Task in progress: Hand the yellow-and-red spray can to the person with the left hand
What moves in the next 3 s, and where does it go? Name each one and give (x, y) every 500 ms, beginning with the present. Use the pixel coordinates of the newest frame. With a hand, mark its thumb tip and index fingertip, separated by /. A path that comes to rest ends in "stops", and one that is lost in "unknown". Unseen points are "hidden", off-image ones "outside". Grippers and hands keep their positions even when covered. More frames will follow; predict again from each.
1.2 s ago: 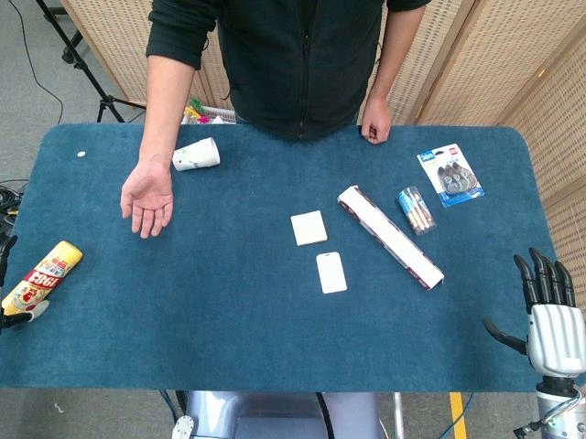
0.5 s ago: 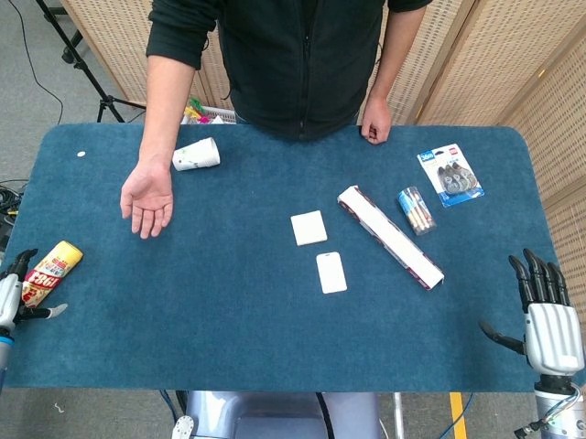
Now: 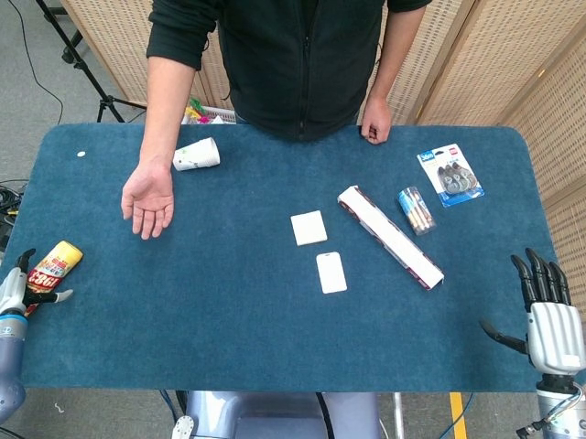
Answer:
yellow-and-red spray can: (41, 280) (50, 283) (38, 257) (90, 224) (128, 207) (141, 209) (155, 209)
left robot hand: (72, 292)/(35, 250) (69, 281)/(48, 257) (55, 256)/(35, 230) (105, 238)/(104, 200) (150, 225)/(157, 187) (157, 226)/(158, 167) (132, 234)/(120, 161)
human hand on the left: (125, 218)/(136, 232) (125, 218)/(135, 232) (124, 218)/(134, 232) (123, 217)/(132, 232) (123, 217)/(133, 232) (126, 213)/(136, 231) (137, 204)/(145, 227)

